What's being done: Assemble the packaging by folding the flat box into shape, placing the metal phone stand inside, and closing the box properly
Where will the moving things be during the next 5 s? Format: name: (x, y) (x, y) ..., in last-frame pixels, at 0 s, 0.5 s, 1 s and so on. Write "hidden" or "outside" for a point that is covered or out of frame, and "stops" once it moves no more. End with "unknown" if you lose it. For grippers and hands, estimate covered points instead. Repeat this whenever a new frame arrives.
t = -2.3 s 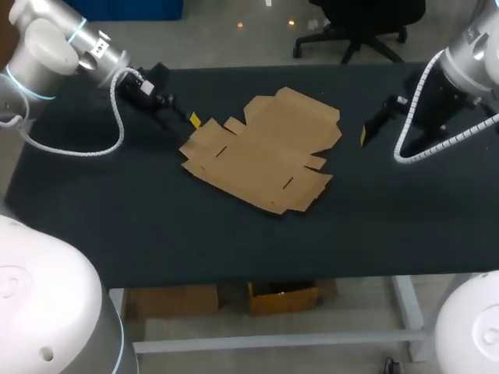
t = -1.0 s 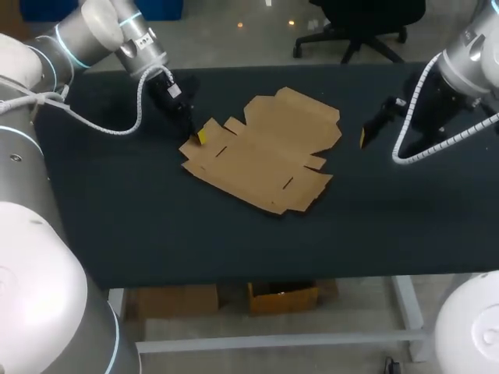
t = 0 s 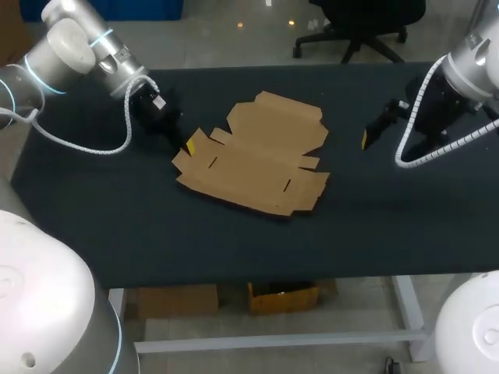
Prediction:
brown cardboard box: (259, 157) (257, 162) (257, 164) (257, 164) (257, 165) (257, 167) (256, 169) stops
robot's left gripper: (188, 149) (185, 161) (184, 147) (188, 145) (190, 147) (190, 153) (188, 160) (184, 166) (180, 163) (171, 151) (168, 145)

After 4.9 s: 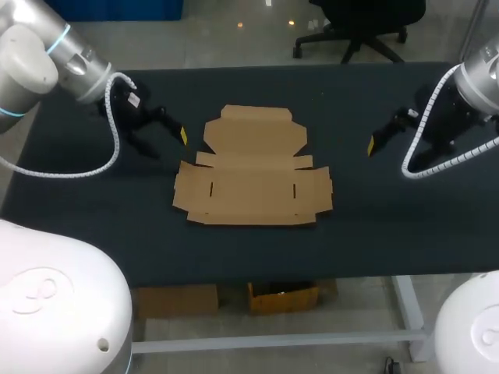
brown cardboard box: (253, 170) (253, 170) (253, 170) (253, 170) (253, 170) (253, 170) (254, 171) (256, 176) (258, 181) (261, 184) (262, 187)
robot's left gripper: (168, 146) (168, 145) (165, 146) (165, 156) (170, 162) (178, 167) (181, 170) (183, 174) (185, 179) (188, 183) (188, 185)
robot's right gripper: (393, 160) (391, 159) (397, 153) (392, 150) (389, 149) (389, 150) (388, 151) (388, 152) (386, 157) (379, 165) (379, 167)

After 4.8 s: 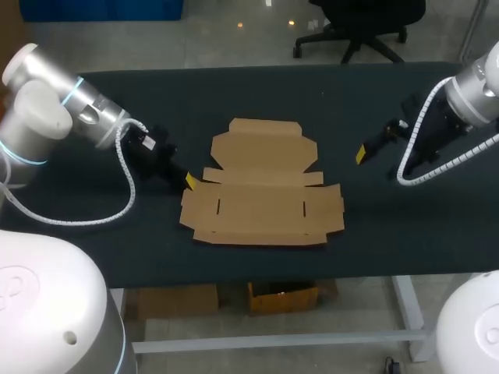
robot's left gripper: (188, 184) (186, 186) (187, 190) (189, 188) (183, 183) (173, 165) (170, 156) (174, 157) (174, 154) (173, 150) (169, 146)
robot's right gripper: (379, 167) (379, 167) (380, 167) (381, 168) (381, 166) (383, 164) (383, 153) (385, 152) (387, 154) (381, 152) (382, 161)

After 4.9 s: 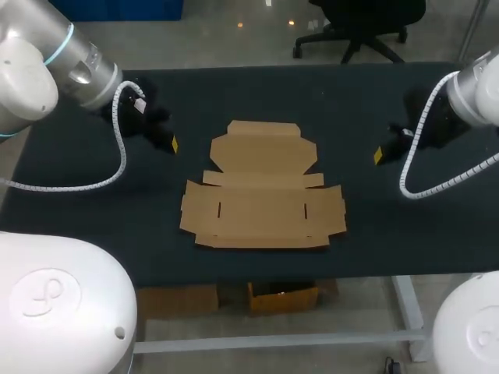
robot's left gripper: (171, 146) (172, 147) (177, 155) (180, 154) (182, 154) (188, 158) (187, 162) (188, 164) (192, 169) (194, 172) (195, 172)
robot's right gripper: (383, 159) (377, 166) (375, 173) (371, 173) (367, 171) (355, 167) (350, 171) (345, 175) (344, 176) (343, 178) (340, 177)

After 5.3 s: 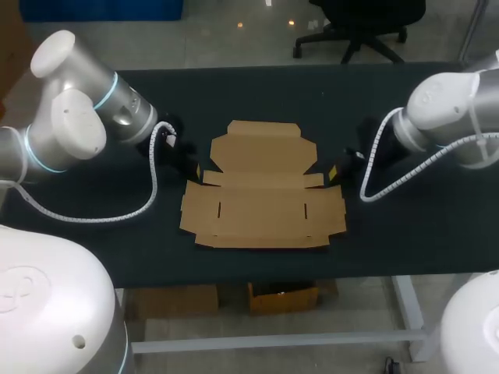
robot's left gripper: (195, 172) (195, 173) (195, 173) (195, 174) (195, 175) (196, 175) (198, 176) (201, 177) (204, 177) (207, 177) (208, 176)
robot's right gripper: (337, 177) (333, 177) (331, 177) (329, 177) (328, 179) stops

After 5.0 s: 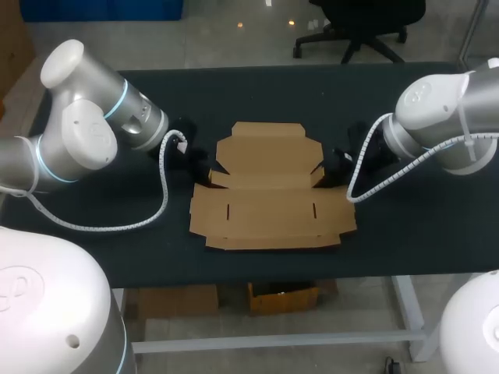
robot's left gripper: (208, 176) (208, 176) (212, 175) (215, 173) (218, 172) (221, 170) (223, 170) (224, 171) (225, 172) (228, 168) (230, 167)
robot's right gripper: (324, 179) (326, 180) (325, 180) (326, 179) (325, 177) (323, 176) (321, 176) (320, 176) (318, 175) stops

